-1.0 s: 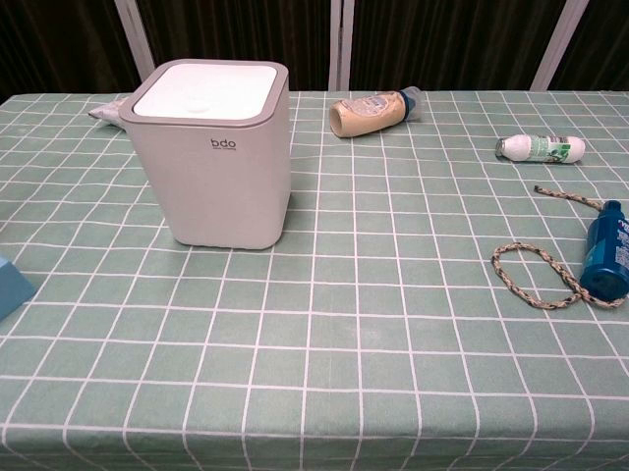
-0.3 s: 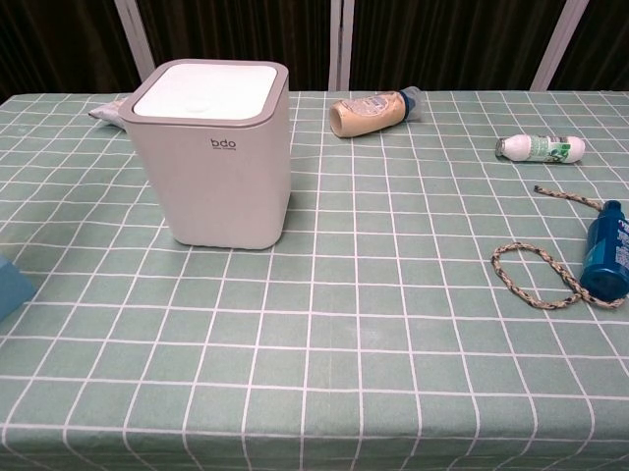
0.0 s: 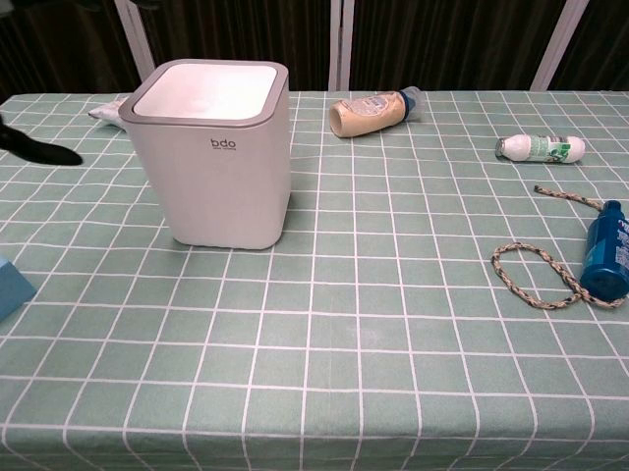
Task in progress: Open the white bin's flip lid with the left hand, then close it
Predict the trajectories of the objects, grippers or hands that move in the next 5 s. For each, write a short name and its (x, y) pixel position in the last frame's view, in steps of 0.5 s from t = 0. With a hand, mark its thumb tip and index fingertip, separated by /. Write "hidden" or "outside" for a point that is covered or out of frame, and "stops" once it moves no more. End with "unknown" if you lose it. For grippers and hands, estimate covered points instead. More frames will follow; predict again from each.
white bin flip lid: (206, 91) (206, 91) (205, 94) (219, 42) stops
light blue block: (8, 288) (8, 288) (8, 288) (8, 288) (8, 288) (8, 288) (7, 286) (1, 281) hidden (129, 41) (206, 117)
left robot hand: (81, 160)/(158, 5) (145, 210)/(234, 81) (144, 221)/(231, 91) (21, 113)/(93, 0) outside (0, 339)/(48, 228) (0, 318)/(44, 259) (0, 304)/(12, 265) outside (148, 33)/(179, 0) (194, 54)/(246, 0)

